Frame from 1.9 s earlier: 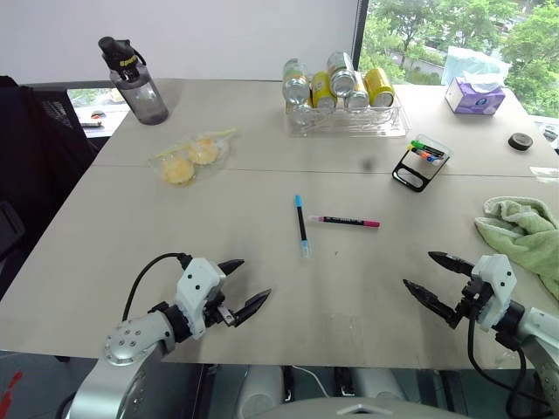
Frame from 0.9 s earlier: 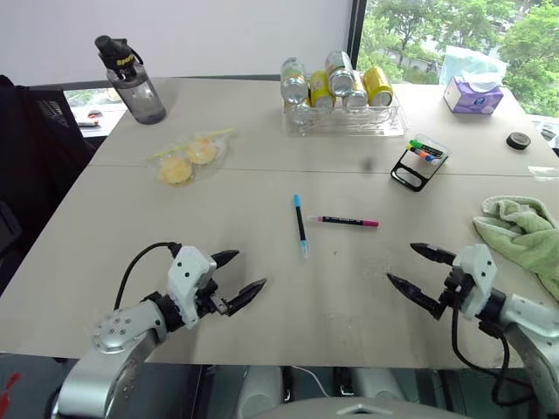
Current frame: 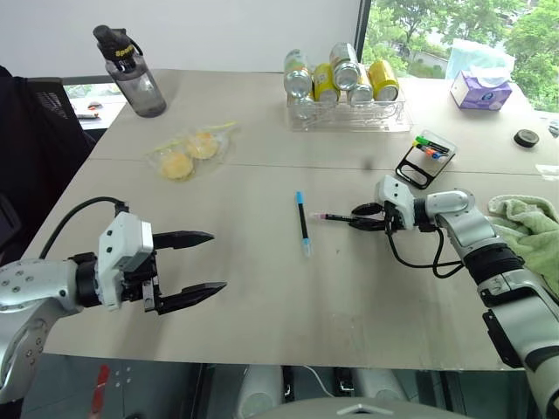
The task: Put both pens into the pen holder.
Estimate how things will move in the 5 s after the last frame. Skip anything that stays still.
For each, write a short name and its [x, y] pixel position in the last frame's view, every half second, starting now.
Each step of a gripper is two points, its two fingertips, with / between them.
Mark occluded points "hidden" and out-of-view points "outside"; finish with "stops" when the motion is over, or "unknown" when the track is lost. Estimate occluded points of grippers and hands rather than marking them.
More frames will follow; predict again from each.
black pen with pink ends: [345, 218] [351, 218] [303, 188] [300, 188] [298, 194] [300, 205] [312, 195] [364, 143] [397, 146] [431, 148] [431, 150]
left gripper: [215, 237]/[227, 284] [221, 222]/[237, 264] [270, 150]/[291, 160] [285, 159]/[297, 166] [300, 171]/[305, 176] [308, 183]/[312, 189] [306, 175]/[313, 194] [286, 151]/[309, 184] [290, 154]/[314, 190] [294, 156]/[319, 196] [294, 157]/[317, 196]
right gripper: [351, 212]/[348, 223] [360, 217]/[357, 224] [318, 193]/[315, 202] [315, 195]/[310, 215] [315, 198]/[307, 231] [302, 206]/[297, 220] [307, 195]/[303, 203] [360, 137]/[355, 147] [397, 132]/[391, 142] [435, 127]/[428, 136] [437, 130]/[430, 139]

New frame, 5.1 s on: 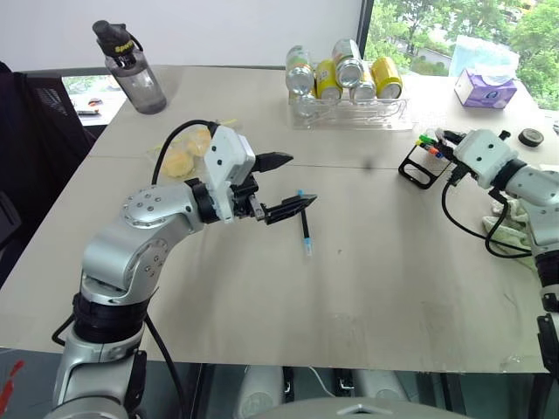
black pen with blue ends: [302, 225] [302, 225] [305, 223] [309, 220] [308, 220] [299, 220] [322, 210] [362, 193] [363, 193] [399, 148] [424, 150]
left gripper: [293, 157]/[317, 196] [296, 156]/[319, 196] [296, 185]/[322, 207] [295, 213]/[325, 219] [303, 214]/[312, 216] [298, 211]/[305, 212] [321, 200]/[327, 203] [362, 183]/[367, 189] [365, 184]/[370, 191] [340, 163]/[356, 175] [350, 148]/[366, 162]
right gripper: [438, 131]/[431, 140] [457, 109]/[421, 144] [432, 157]/[407, 192] [407, 205]/[394, 240] [405, 220]/[392, 255] [413, 217]/[398, 253] [398, 200]/[384, 225] [370, 176]/[358, 185] [361, 171]/[355, 174] [394, 127]/[387, 134] [420, 120]/[413, 131]

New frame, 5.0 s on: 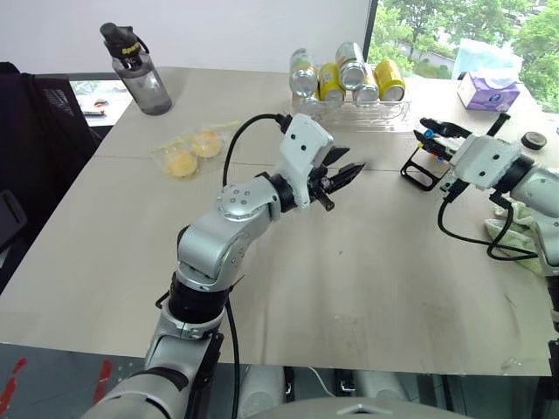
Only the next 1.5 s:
black pen with blue ends: [424, 150] [427, 153] [428, 153] [431, 160]
left gripper: [350, 148]/[366, 162] [355, 155]/[369, 170] [354, 156]/[369, 173] [354, 158]/[370, 175]
right gripper: [420, 120]/[413, 131] [425, 125]/[418, 134] [430, 122]/[418, 137] [439, 108]/[407, 150]

